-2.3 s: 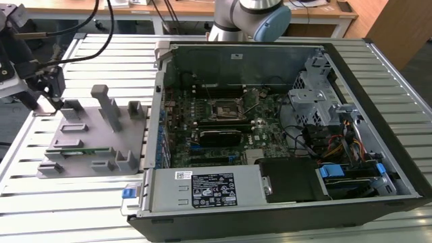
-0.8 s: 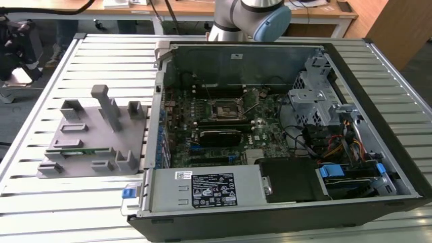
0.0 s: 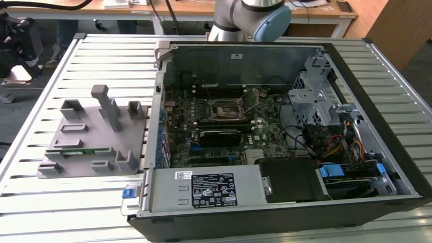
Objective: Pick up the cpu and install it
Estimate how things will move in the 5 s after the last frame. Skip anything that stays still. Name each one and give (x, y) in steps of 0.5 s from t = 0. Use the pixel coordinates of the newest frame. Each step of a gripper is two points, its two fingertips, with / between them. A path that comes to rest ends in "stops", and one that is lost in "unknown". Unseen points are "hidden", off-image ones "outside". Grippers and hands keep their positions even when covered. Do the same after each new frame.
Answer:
square silver CPU: (19, 75) (33, 75) (47, 75) (61, 75) (74, 75) (87, 75) (101, 75) (114, 75) (129, 75) (139, 75) (154, 74)
gripper: (40, 78)/(14, 77) (53, 78)/(27, 77) (66, 78)/(41, 77) (79, 78)/(54, 77) (91, 78)/(67, 78) (104, 78)/(80, 78) (117, 78)/(93, 77) (130, 78)/(106, 77) (142, 78)/(119, 77) (154, 78)/(131, 77) (166, 78)/(144, 77)

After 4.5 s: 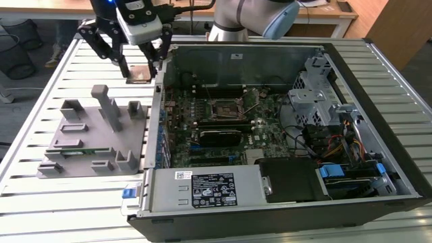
square silver CPU: (139, 75) (154, 74) (166, 74) (176, 74) (189, 74) (202, 74) (215, 74) (224, 74) (233, 74) (242, 74) (251, 74)
gripper: (154, 78)/(131, 77) (166, 78)/(144, 77) (178, 78)/(156, 77) (190, 77)/(168, 77) (202, 77)/(179, 77) (213, 77)/(191, 77) (225, 77)/(203, 77) (236, 77)/(214, 76) (247, 77)/(226, 76) (257, 77)/(236, 76) (262, 77)/(241, 76)

